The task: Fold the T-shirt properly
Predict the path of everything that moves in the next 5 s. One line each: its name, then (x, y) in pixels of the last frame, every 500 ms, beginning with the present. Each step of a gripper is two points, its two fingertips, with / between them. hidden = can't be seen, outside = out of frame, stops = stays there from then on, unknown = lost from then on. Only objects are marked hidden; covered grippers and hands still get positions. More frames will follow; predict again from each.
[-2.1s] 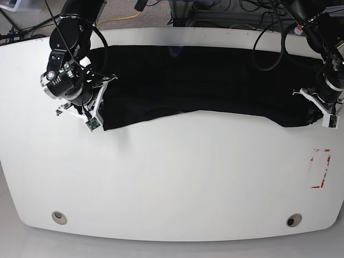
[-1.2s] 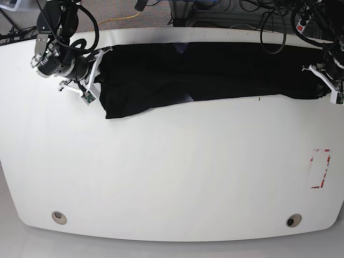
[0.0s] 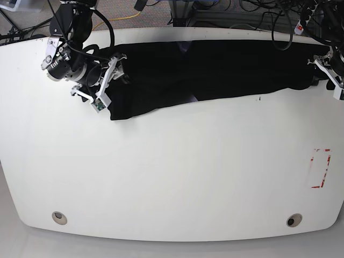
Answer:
black T-shirt: (197, 73) (199, 72) (201, 74) (202, 75) (201, 79) (196, 86) (176, 94) (172, 94) stops
robot's left gripper: (328, 91)/(314, 87) (332, 73)/(318, 70) (342, 81)/(331, 79) (343, 81)/(332, 78) (327, 63)/(317, 61) (319, 74)/(309, 71) (295, 95)/(285, 91) (294, 113)/(283, 108) (303, 126)/(291, 122) (302, 110)/(291, 108) (319, 104)/(300, 104)
robot's right gripper: (129, 82)/(111, 92) (140, 85)/(123, 93) (140, 85)/(123, 93) (140, 87)/(123, 95) (140, 87)/(123, 95) (134, 94)/(120, 100) (93, 101)/(79, 105) (91, 100)/(77, 104) (91, 102)/(76, 106) (95, 102)/(81, 106) (95, 104)/(81, 107)

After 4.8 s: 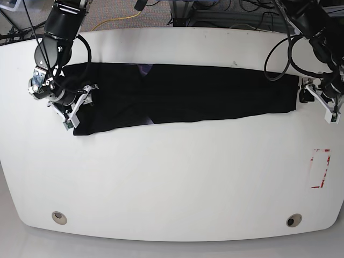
black T-shirt: (172, 95) (172, 95) (172, 95) (172, 94) (168, 93) (152, 95) (149, 97) (147, 98) stops
robot's left gripper: (320, 104)/(305, 103) (303, 101)/(287, 102) (291, 103)/(276, 102) (281, 98)/(279, 98) (270, 104)/(268, 103) (210, 115)/(208, 114) (195, 120)/(193, 118) (178, 118)/(174, 115) (175, 126)/(162, 115) (174, 147)/(161, 132) (215, 117)/(208, 108)
robot's right gripper: (95, 104)/(81, 107) (95, 104)/(81, 107) (95, 104)/(81, 107) (98, 104)/(83, 107) (98, 104)/(84, 107) (98, 104)/(84, 107) (98, 104)/(84, 107) (98, 104)/(84, 107) (98, 104)/(84, 107) (98, 107)/(83, 110) (99, 122)/(85, 125)

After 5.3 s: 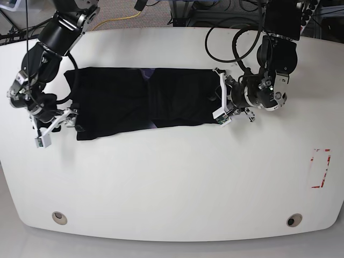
black T-shirt: (146, 100) (146, 100) (146, 100) (146, 100) (140, 101) (144, 104) (158, 106) (170, 107) (175, 108) stops
robot's left gripper: (214, 106)/(209, 101) (219, 98)/(214, 93) (228, 99)/(223, 94) (226, 96)/(221, 92) (217, 97)/(212, 93) (213, 97)/(209, 93) (212, 97)/(207, 93) (212, 97)/(207, 93) (212, 97)/(207, 93) (235, 115)/(229, 111) (259, 106)/(253, 103)
robot's right gripper: (82, 130)/(61, 130) (72, 117)/(55, 111) (92, 109)/(75, 104) (97, 105)/(88, 103) (87, 112)/(85, 112) (101, 119)/(99, 119) (139, 121)/(137, 122) (172, 120)/(170, 122) (192, 107)/(173, 122) (189, 108)/(166, 129) (147, 122)/(122, 134)

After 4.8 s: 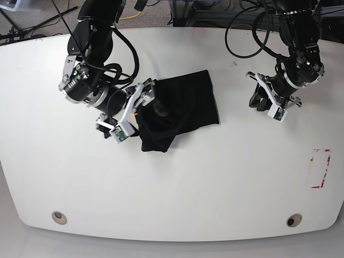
robot's left gripper: (257, 113)/(251, 110) (258, 105)/(253, 102) (259, 106)/(253, 103) (262, 106)/(257, 103) (262, 106)/(256, 103) (262, 106)/(257, 103) (262, 106)/(257, 103) (258, 117)/(252, 113) (212, 119)/(207, 113) (195, 104)/(190, 99) (208, 100)/(203, 96)
robot's right gripper: (167, 113)/(143, 131) (157, 113)/(135, 122) (201, 91)/(182, 105) (192, 95)/(172, 111) (163, 106)/(142, 118) (187, 113)/(168, 123) (235, 109)/(218, 126) (193, 135)/(174, 148) (160, 143)/(155, 146) (166, 147)/(161, 150) (156, 141)/(151, 145)

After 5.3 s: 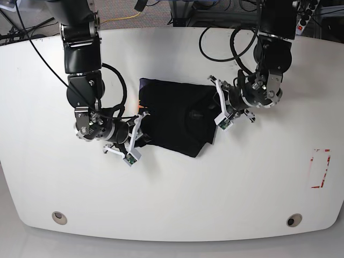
black T-shirt: (177, 116) (182, 117) (181, 117) (184, 116) (190, 115) (197, 113) (197, 113) (213, 123) (278, 114) (327, 108) (335, 105)
robot's left gripper: (215, 114)/(210, 110) (221, 147)/(216, 142) (213, 113)/(209, 108) (218, 128)/(213, 124) (226, 149)/(221, 144) (218, 149)/(201, 136) (203, 124)/(183, 113) (231, 126)/(211, 120) (294, 123)/(275, 119) outside/(332, 104) outside
robot's right gripper: (150, 139)/(145, 143) (150, 138)/(145, 142) (145, 144)/(140, 148) (153, 114)/(149, 118) (178, 100)/(173, 105) (157, 111)/(152, 116) (144, 117)/(139, 121) (142, 117)/(137, 121) (140, 118)/(134, 122) (140, 121)/(134, 126) (140, 116)/(134, 121)

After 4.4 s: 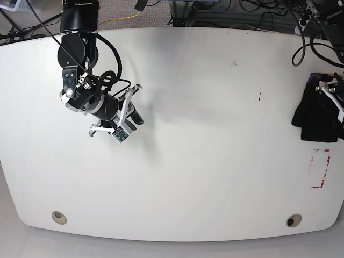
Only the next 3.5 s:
black T-shirt: (325, 109) (332, 106) (340, 103) stops
robot's left gripper: (338, 110)/(321, 106) outside (323, 135)/(303, 129) (284, 129)/(262, 127) (274, 67)/(251, 64) (267, 6)/(244, 2) outside outside
robot's right gripper: (140, 124)/(134, 128) (141, 116)/(135, 121) (136, 127)/(130, 131) (107, 126)/(101, 128) (103, 74)/(97, 75) (103, 18)/(97, 19) outside outside

